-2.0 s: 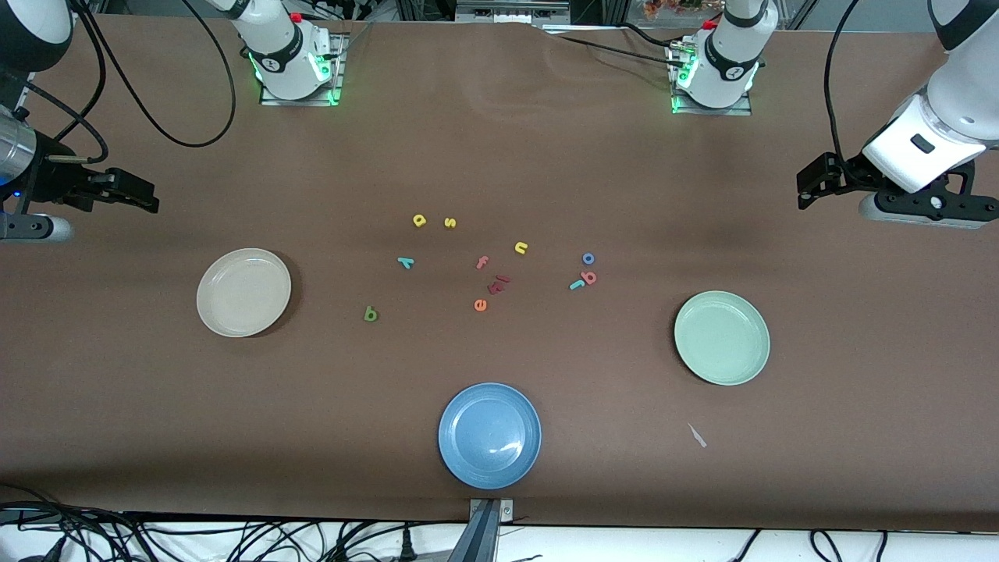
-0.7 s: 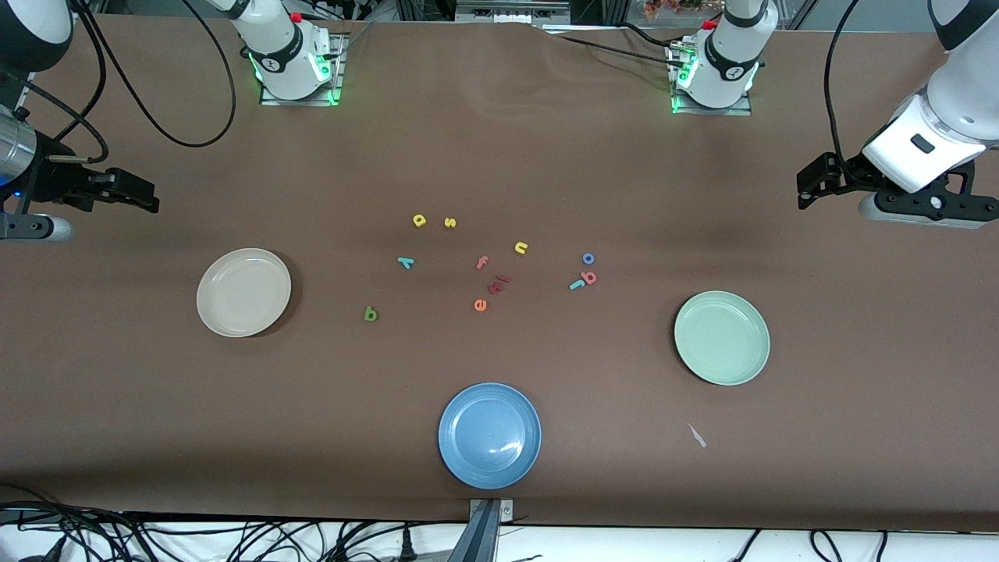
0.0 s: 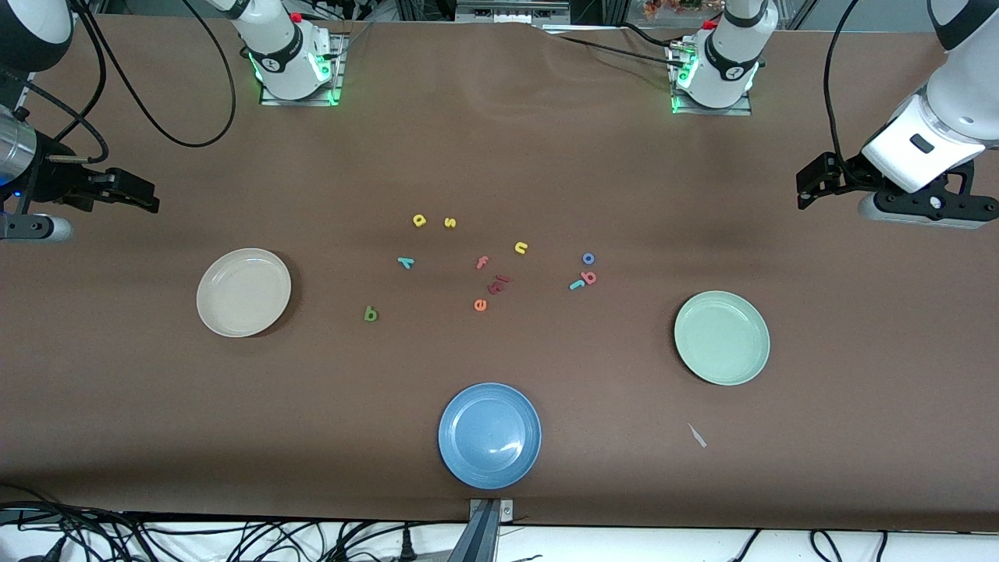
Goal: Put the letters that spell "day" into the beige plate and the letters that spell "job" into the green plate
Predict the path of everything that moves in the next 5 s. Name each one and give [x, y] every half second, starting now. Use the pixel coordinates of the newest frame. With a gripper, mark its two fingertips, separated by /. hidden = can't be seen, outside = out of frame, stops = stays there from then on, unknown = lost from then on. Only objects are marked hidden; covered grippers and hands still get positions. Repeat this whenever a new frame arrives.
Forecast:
robot's left gripper: [802, 203]/[865, 209] [801, 203]/[864, 209] [800, 202]/[863, 208] [792, 196]/[854, 203] [726, 207]/[783, 220] [641, 238]/[688, 256] [579, 262]/[619, 282] [557, 266]/[589, 291] [567, 278]/[583, 296] [575, 286]/[578, 290] [585, 295]/[588, 299]
robot's right gripper: [96, 206]/[155, 207] [96, 206]/[155, 207] [96, 207]/[156, 208] [105, 211]/[164, 211] [179, 231]/[234, 225] [257, 268]/[307, 266] [328, 298]/[372, 300] [336, 307]/[377, 310] [350, 307]/[390, 308] [349, 311]/[389, 313] [356, 312]/[385, 313]

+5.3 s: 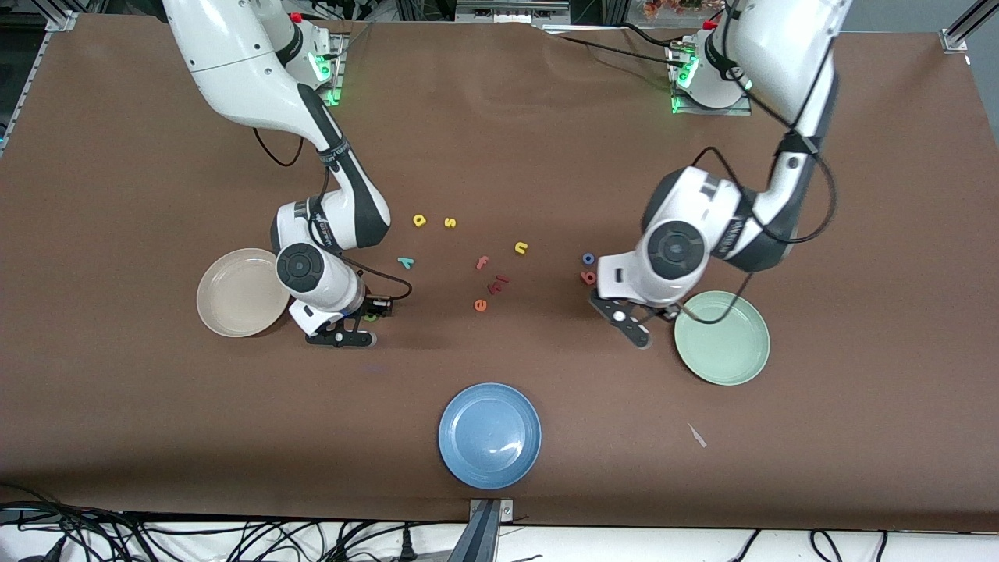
green letter: [370, 314] [370, 314] [337, 310] [302, 306] hidden hidden hidden hidden [279, 289] stops
robot's left gripper: [638, 298]/[642, 302] [714, 317]/[719, 320] [716, 319]/[720, 322] [704, 315]/[725, 330] [654, 292]/[691, 314] [581, 271]/[622, 278] [569, 272]/[602, 273] [576, 275]/[601, 275] [582, 276]/[593, 276] [593, 285]/[605, 285] [687, 315]/[699, 319]
robot's right gripper: [359, 312]/[383, 313] [364, 314]/[375, 314] [357, 316]/[369, 316] [306, 311]/[319, 310] [252, 293]/[264, 291] [239, 288]/[262, 284] [273, 278]/[315, 277] [345, 260]/[385, 268] [380, 256]/[417, 267] [385, 259]/[421, 270] [389, 261]/[421, 271]

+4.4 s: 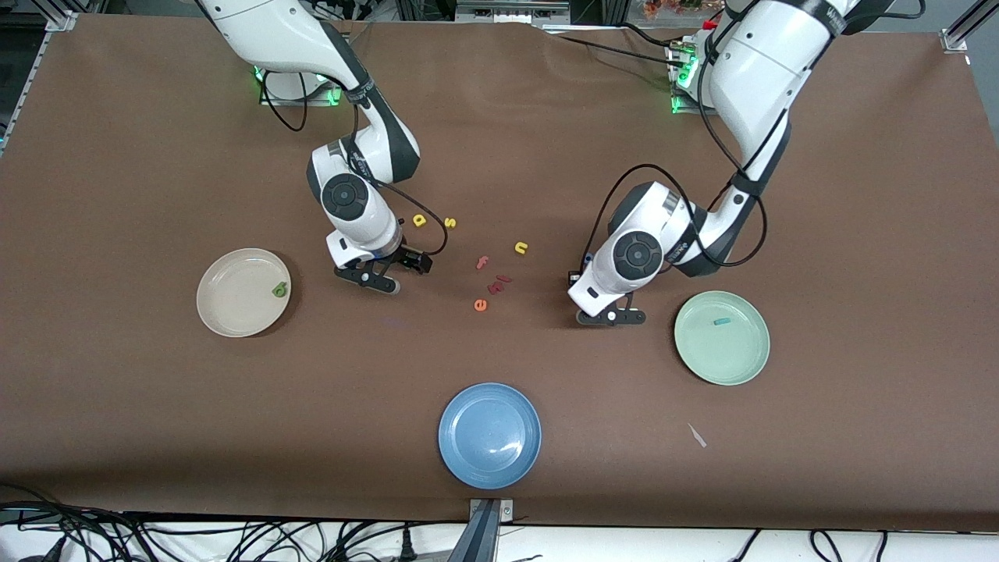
robot's left gripper: [588, 283]/[600, 283] [671, 310]/[684, 314] [698, 328]/[711, 332] [679, 317]/[713, 331] [630, 278]/[673, 281] [577, 262]/[616, 253] [573, 259]/[602, 253] [581, 258]/[592, 256] [603, 262]/[615, 260] [677, 299]/[690, 302] [726, 326]/[738, 332]
robot's right gripper: [384, 259]/[421, 270] [388, 261]/[421, 271] [393, 262]/[419, 270] [398, 264]/[414, 269] [400, 265]/[413, 269] [356, 273]/[371, 276] [280, 288]/[296, 287] [236, 295]/[260, 293] [283, 282]/[324, 282] [353, 256]/[393, 264] [395, 231]/[432, 242]

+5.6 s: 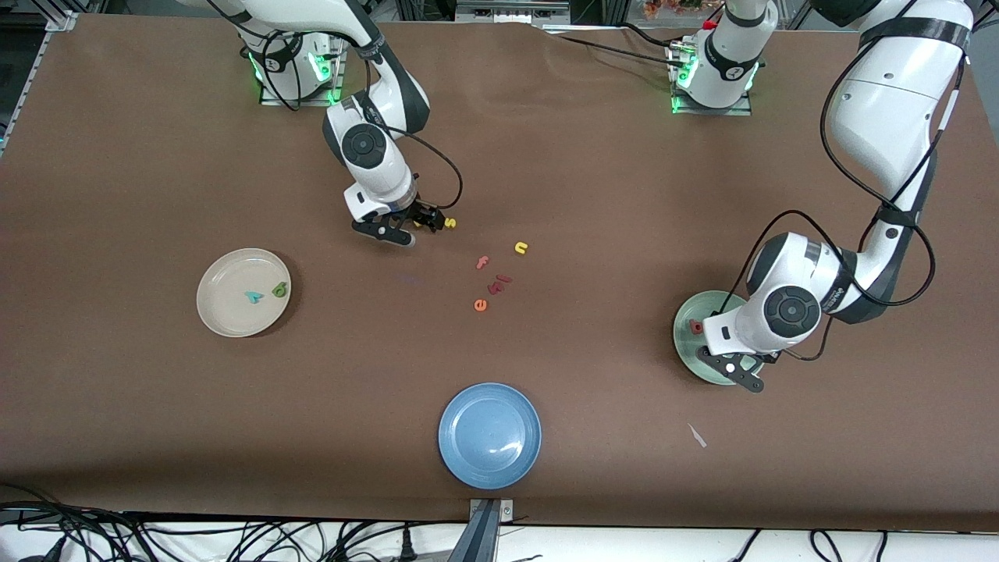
yellow letter: [418, 220] [418, 220] [418, 220] [418, 220] [418, 220] [418, 220] [405, 226] [352, 243] [288, 264] [272, 281] [272, 281]
robot's left gripper: [722, 336]/[742, 348] [718, 332]/[760, 354] [758, 321]/[811, 342] [787, 280]/[849, 294] [804, 208]/[869, 210] [802, 187]/[866, 186] [798, 194]/[862, 192] stops
robot's right gripper: [398, 219]/[434, 229] [401, 217]/[434, 226] [403, 220]/[432, 228] [407, 220]/[432, 227] [410, 220]/[431, 225] [417, 221]/[429, 224] [416, 220]/[429, 223] [347, 243]/[361, 244] [269, 261]/[283, 258] [239, 268]/[278, 258] [251, 266]/[295, 258]

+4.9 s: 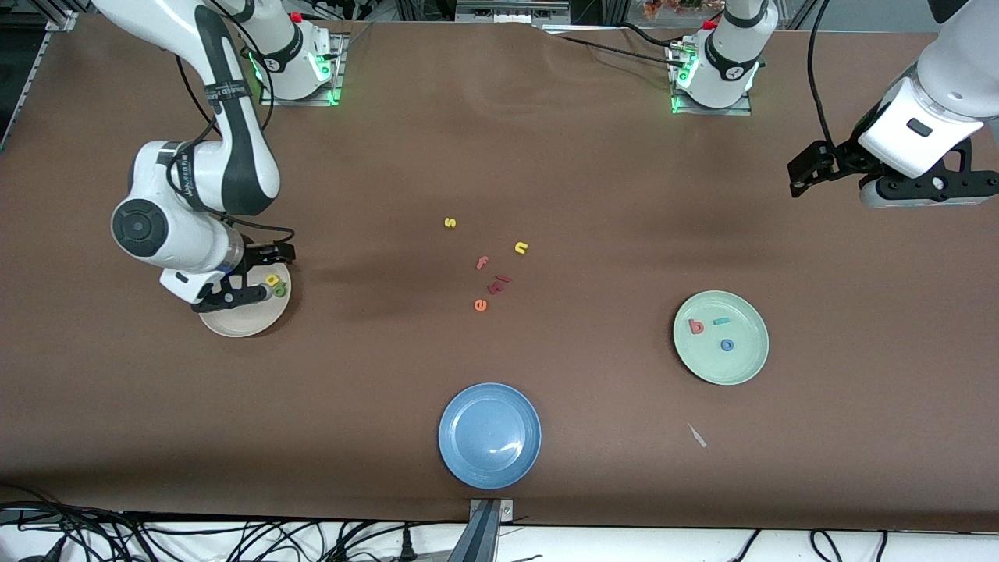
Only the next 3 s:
robot's right gripper: [244, 269]/[287, 260] [257, 254]/[303, 247] [238, 236]/[288, 227] [149, 202]/[207, 196] [111, 191]/[171, 190] [115, 199]/[174, 198] [110, 210]/[170, 210]

